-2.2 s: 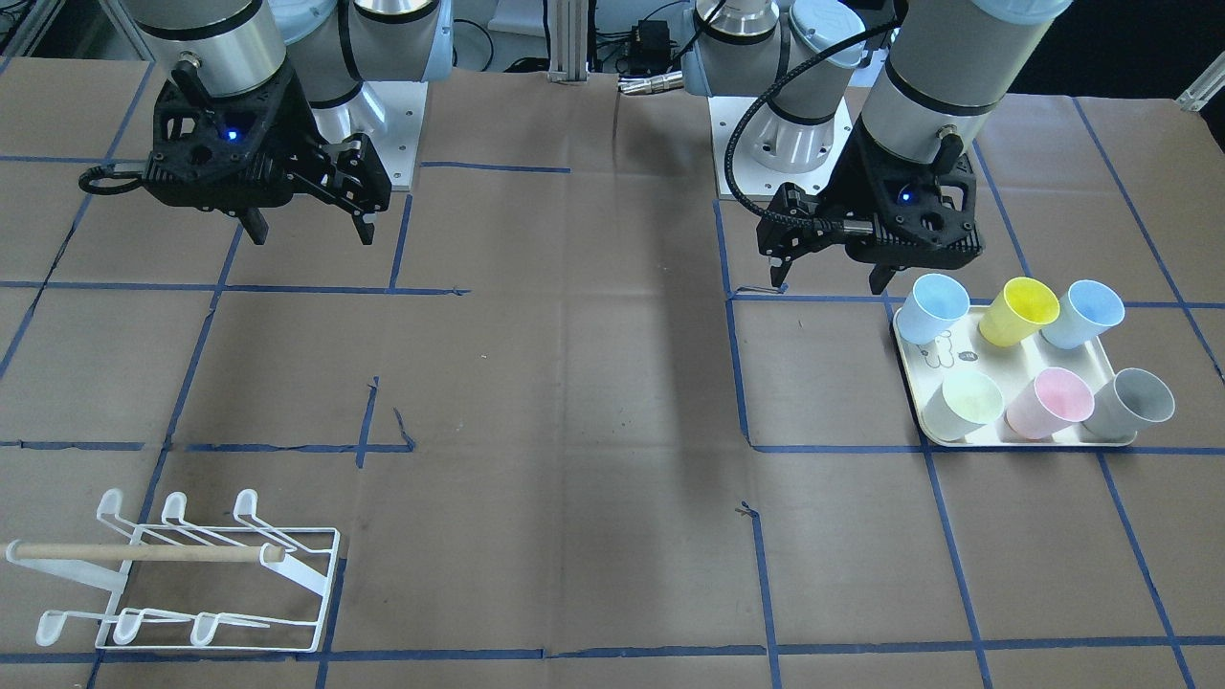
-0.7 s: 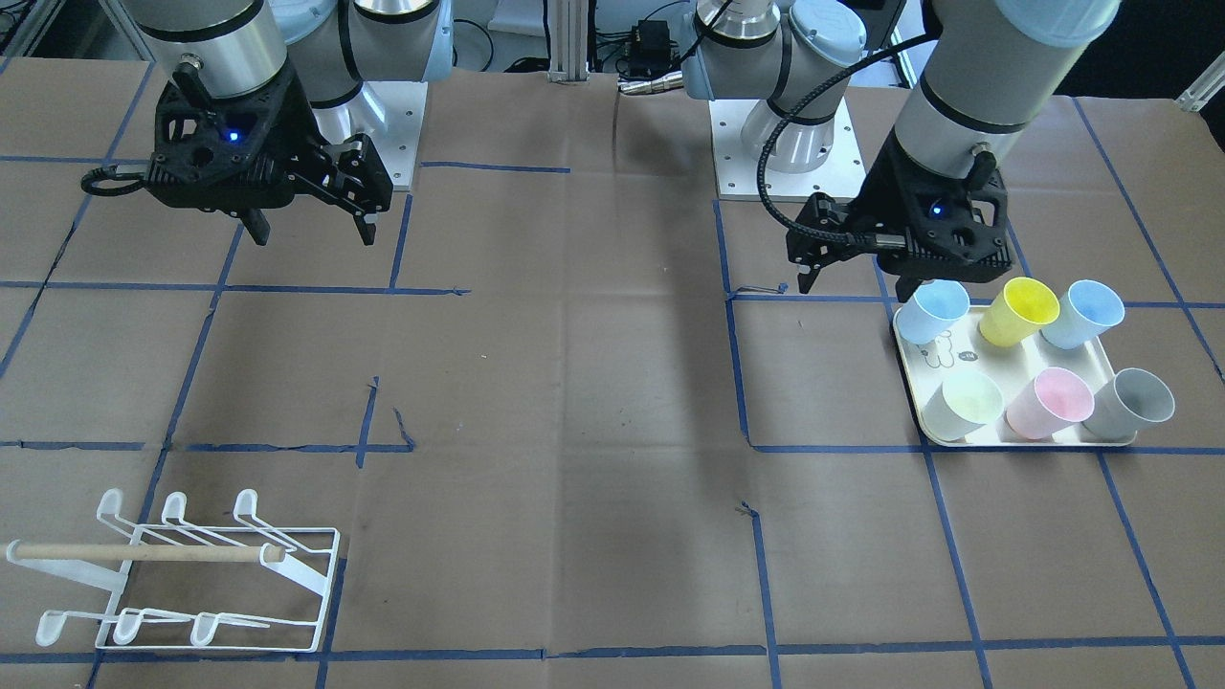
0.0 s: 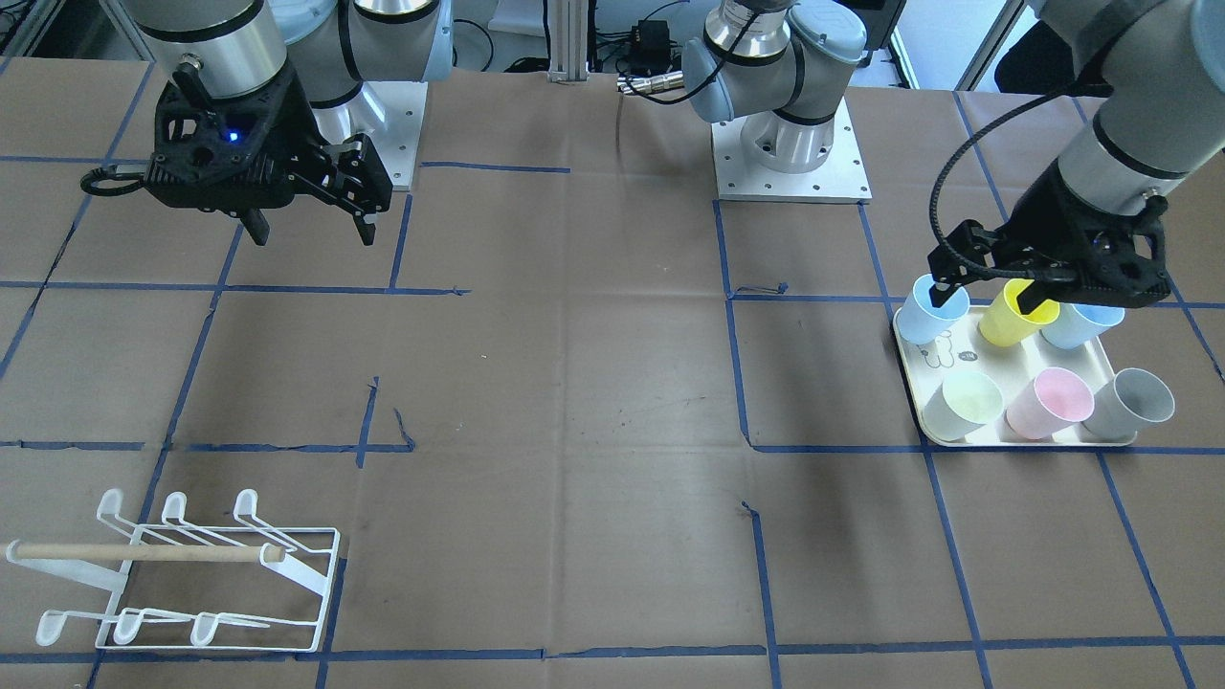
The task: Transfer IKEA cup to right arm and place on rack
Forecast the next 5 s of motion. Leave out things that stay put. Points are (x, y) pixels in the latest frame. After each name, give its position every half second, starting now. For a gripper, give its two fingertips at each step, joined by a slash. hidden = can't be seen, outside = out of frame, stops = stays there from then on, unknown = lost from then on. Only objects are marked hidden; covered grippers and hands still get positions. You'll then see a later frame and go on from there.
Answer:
white plastic cup: (961, 404) (961, 404) (961, 404) (961, 404) (963, 405) (962, 406) (951, 410) (939, 413) (905, 407) (796, 372) (687, 337)
robot's left gripper: (1036, 308)/(959, 303) (1027, 333)/(955, 330) (984, 366)/(919, 367) (972, 389)/(909, 390) (966, 394)/(917, 395) (948, 398)/(944, 398) (990, 379)/(988, 379) (1006, 372)/(1003, 371) (883, 386)/(880, 385) (756, 333)/(754, 331) (664, 300)/(662, 298)
robot's right gripper: (367, 238)/(271, 238) (371, 242)/(275, 243) (391, 296)/(298, 302) (449, 323)/(365, 343) (489, 299)/(428, 330) (490, 263)/(455, 304) (457, 244)/(455, 283) (446, 240)/(450, 280) (448, 242)/(451, 281) (445, 257)/(455, 288) (442, 269)/(466, 289)

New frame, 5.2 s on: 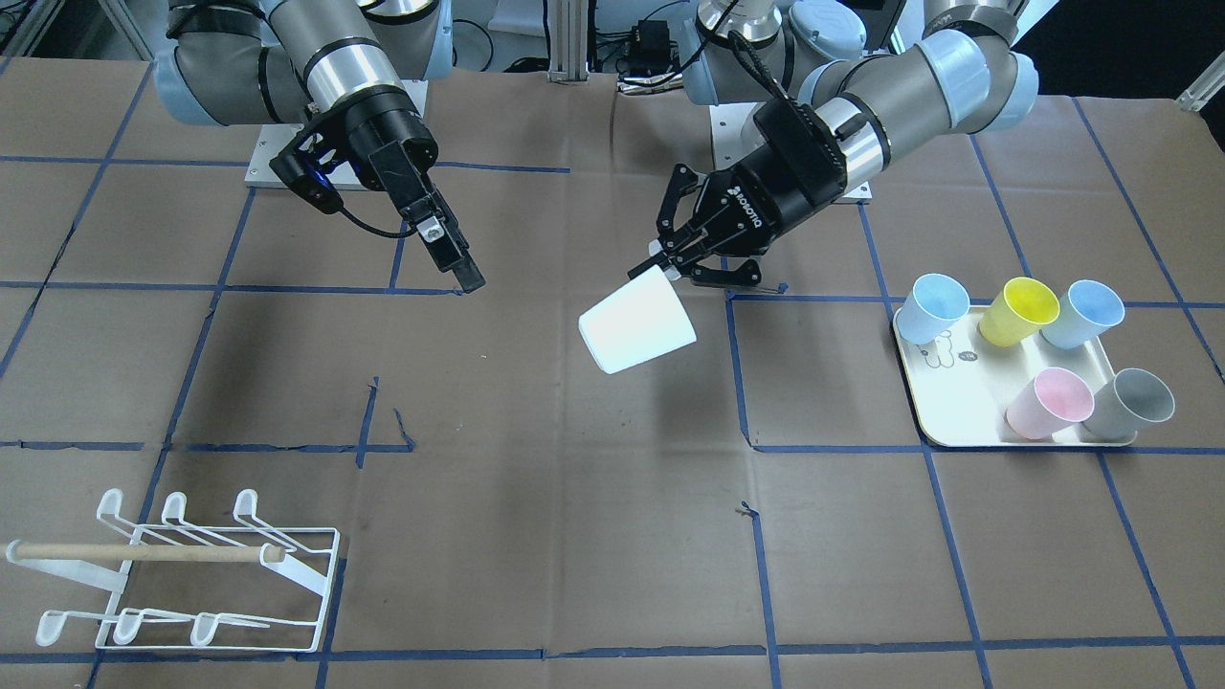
white plastic cup: (637, 322) (610, 327) (582, 332) (574, 328) (568, 323) (567, 322) (567, 322) (567, 322) (568, 322) (568, 322) (470, 380)
robot's left gripper: (634, 287)/(633, 284) (582, 286)/(580, 284) (572, 295)/(571, 293) (564, 286)/(562, 284) (563, 284)/(561, 282) (563, 284)/(561, 281) (563, 284)/(562, 282) (564, 283)/(562, 281) (582, 309)/(565, 285) (618, 331)/(570, 262) (685, 346)/(624, 270)
robot's right gripper: (453, 268)/(475, 287) (496, 271)/(514, 283) (508, 282)/(526, 292) (531, 313)/(542, 321) (537, 319)/(542, 330) (544, 328)/(545, 337) (561, 332)/(559, 341) (565, 338)/(563, 345) (567, 337)/(565, 344) (566, 341)/(564, 348) (502, 393)/(500, 403)

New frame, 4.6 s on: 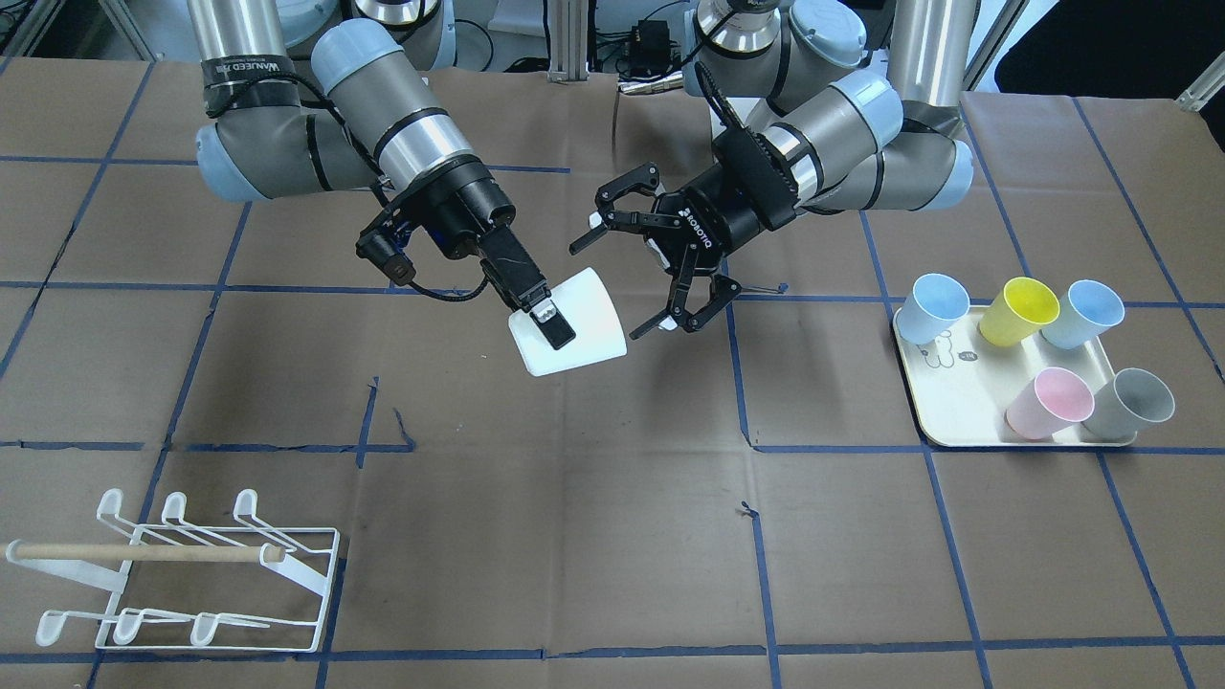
white plastic cup: (569, 322) (435, 401) (302, 480) (201, 548) (171, 592) (152, 626) (175, 628) (217, 639) stops
robot's left gripper: (633, 335)/(577, 257) (708, 351)/(646, 277) (812, 426)/(735, 375) (874, 467)/(788, 457) (899, 373)/(810, 377) (898, 275)/(808, 273) (932, 214)/(851, 213) (974, 214)/(905, 213) (982, 235)/(915, 235) (951, 289)/(890, 288) (943, 301)/(883, 299)
robot's right gripper: (561, 348)/(559, 356) (466, 411)/(460, 424) (314, 480)/(277, 499) (215, 567)/(140, 581) (179, 632)/(92, 643) (185, 649)/(102, 658) (205, 642)/(127, 650) (223, 629)/(117, 641) (214, 626)/(104, 638) (199, 585)/(76, 602) (238, 519)/(119, 541)

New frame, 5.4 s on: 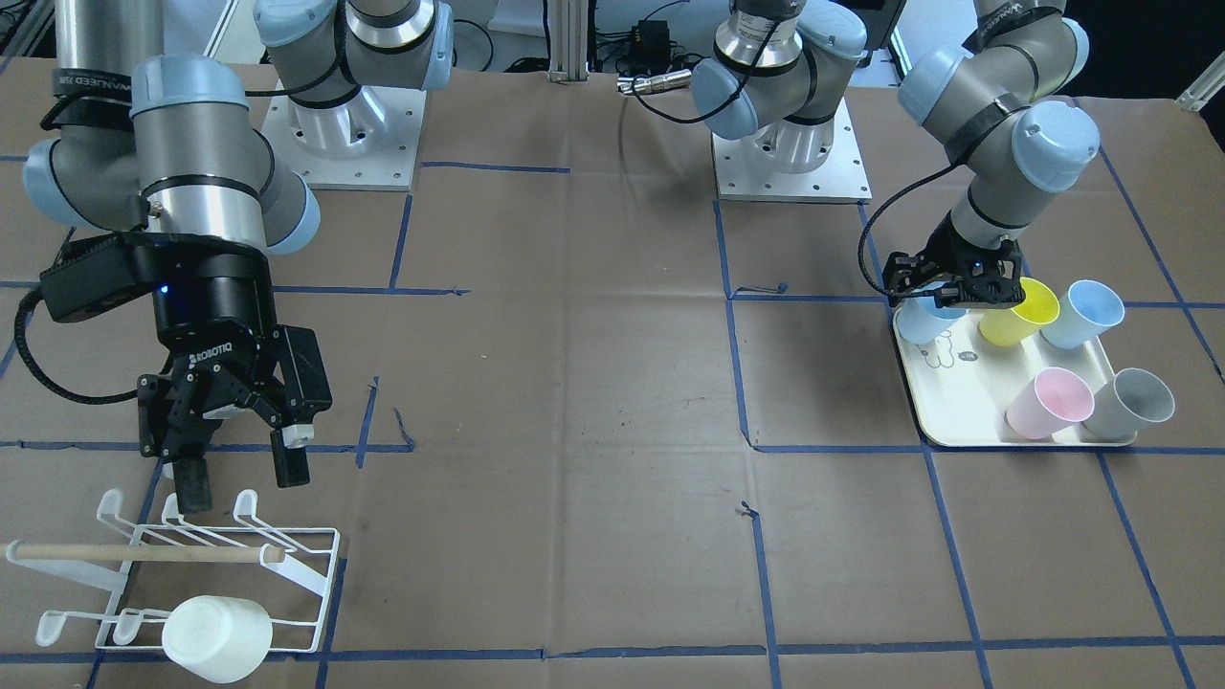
light blue plastic cup: (930, 312) (962, 317) (1019, 325) (1097, 337) (980, 335) (863, 334) (779, 335) (715, 338) (661, 341) (639, 340) (637, 335)
robot's left gripper: (939, 302)/(889, 301) (926, 306)/(921, 306) (1007, 299)/(1005, 299) (1063, 320)/(1060, 320) (954, 345)/(951, 344) (852, 304)/(850, 302) (750, 300)/(748, 298) (679, 301)/(678, 299) (656, 308)/(655, 305) (634, 306)/(632, 303) (629, 296)/(627, 294)
robot's right gripper: (289, 482)/(200, 508) (323, 405)/(272, 434) (395, 343)/(372, 375) (423, 316)/(424, 347) (416, 297)/(436, 327) (413, 312)/(440, 333) (420, 328)/(446, 339) (443, 331)/(468, 334) (489, 328)/(513, 324) (531, 314)/(548, 309) (556, 305)/(569, 301)

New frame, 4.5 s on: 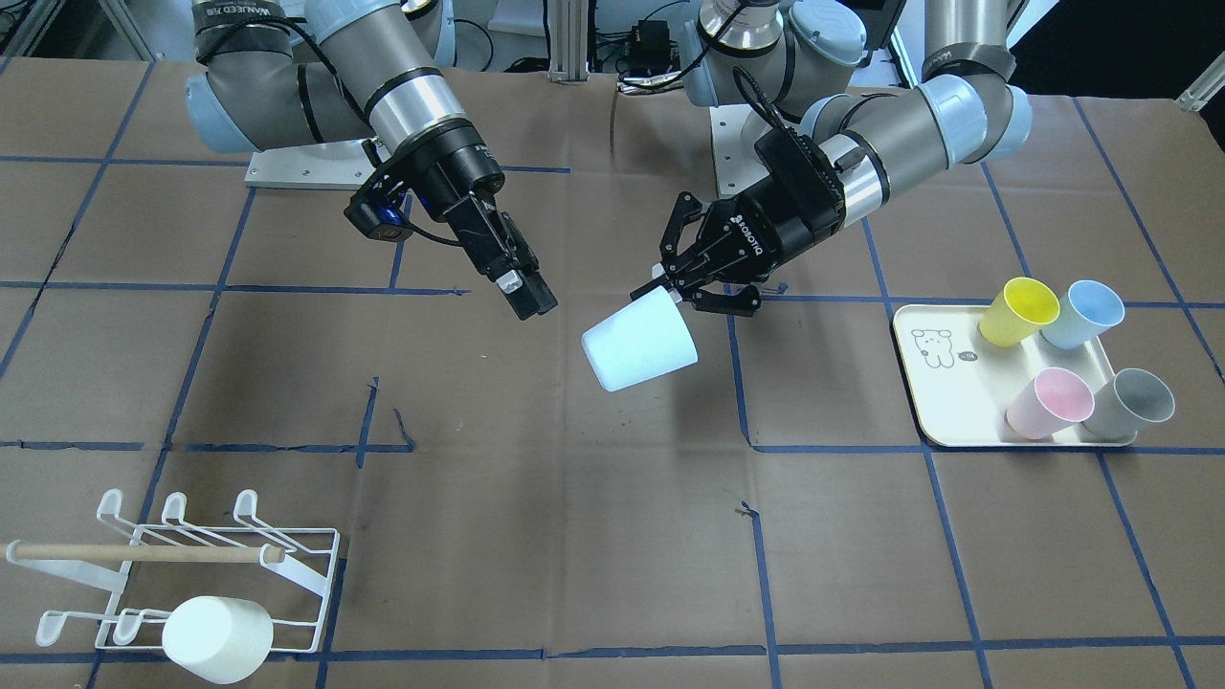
light blue plastic cup: (639, 341) (638, 335) (636, 330) (636, 329) (636, 329) (636, 329) (636, 329) (637, 328) (623, 336) (595, 353) (567, 371)
robot's left gripper: (634, 306)/(633, 304) (629, 296)/(627, 294) (628, 295)/(627, 293) (628, 295)/(627, 292) (628, 294)/(627, 292) (628, 294)/(627, 292) (629, 294)/(627, 292) (629, 293)/(627, 289) (645, 310)/(618, 267) (702, 332)/(648, 254) (815, 361)/(748, 290)
robot's right gripper: (530, 315)/(546, 309) (555, 305)/(568, 301) (579, 314)/(583, 311) (600, 317)/(599, 314) (622, 331)/(617, 325) (631, 346)/(625, 339) (633, 350)/(626, 342) (638, 352)/(632, 345) (639, 352)/(633, 345) (637, 353)/(631, 347) (583, 388)/(578, 384)

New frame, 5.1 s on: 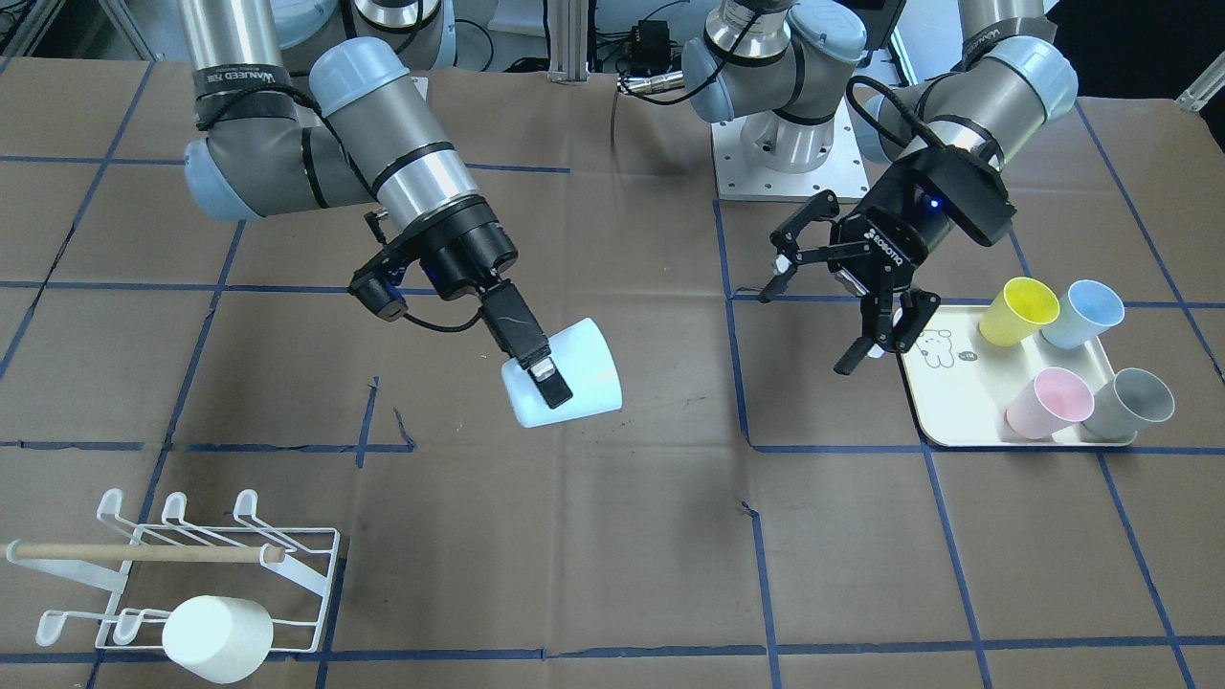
light blue plastic cup: (563, 373) (435, 421) (280, 475) (173, 531) (95, 588) (18, 646) (24, 643) (48, 641) (73, 639) (86, 633) (86, 633)
robot's left gripper: (831, 369)/(762, 303) (916, 425)/(838, 386) (928, 387)/(847, 384) (905, 291)/(817, 295) (891, 273)/(804, 276) (888, 270)/(802, 275) (876, 277)/(789, 281) (882, 282)/(794, 285) stops
robot's right gripper: (564, 398)/(558, 396) (426, 457)/(411, 461) (232, 516)/(199, 524) (66, 610)/outside (6, 668)/outside outside (22, 669)/outside (54, 653)/outside (64, 643)/outside (7, 643)/outside outside

